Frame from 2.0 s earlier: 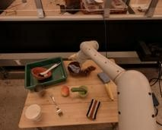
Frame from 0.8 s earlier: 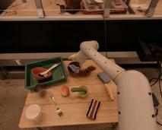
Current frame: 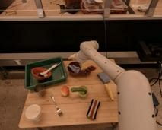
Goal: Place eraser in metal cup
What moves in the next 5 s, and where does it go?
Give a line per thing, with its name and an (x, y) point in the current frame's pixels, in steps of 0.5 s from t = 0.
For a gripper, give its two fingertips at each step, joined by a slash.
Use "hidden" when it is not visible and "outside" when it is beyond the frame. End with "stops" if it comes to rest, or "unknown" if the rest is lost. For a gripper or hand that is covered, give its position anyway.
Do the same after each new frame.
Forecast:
robot's right gripper: (80, 68)/(69, 59) (81, 67)/(69, 59) (82, 62)/(67, 55) (88, 64)/(73, 56) (92, 68)/(77, 59) (93, 70)/(77, 61) (99, 85)/(82, 76) (104, 98)/(87, 90) (105, 104)/(87, 98) (105, 105)/(87, 101) (100, 108)/(82, 105)

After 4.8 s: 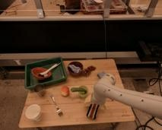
striped eraser: (93, 109) (93, 109) (90, 110) (93, 105) (93, 94) (80, 84) (69, 81) (64, 81) (56, 76) (51, 76) (46, 77)
robot's right gripper: (103, 107)/(85, 103) (97, 108)/(81, 106) (92, 107)/(86, 106) (91, 103)/(90, 103) (92, 92)/(91, 92) (77, 81)/(75, 81) (60, 80)/(59, 80) (60, 80)/(59, 81) (54, 75)/(53, 76) (45, 70)/(44, 70) (40, 76)/(39, 76)

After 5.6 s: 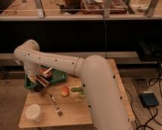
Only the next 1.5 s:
striped eraser: (40, 79) (38, 82) (37, 84) (37, 86)
robot's right gripper: (37, 80)/(37, 81) (36, 83)/(35, 84) (37, 84)/(33, 87) (40, 81)/(29, 92)

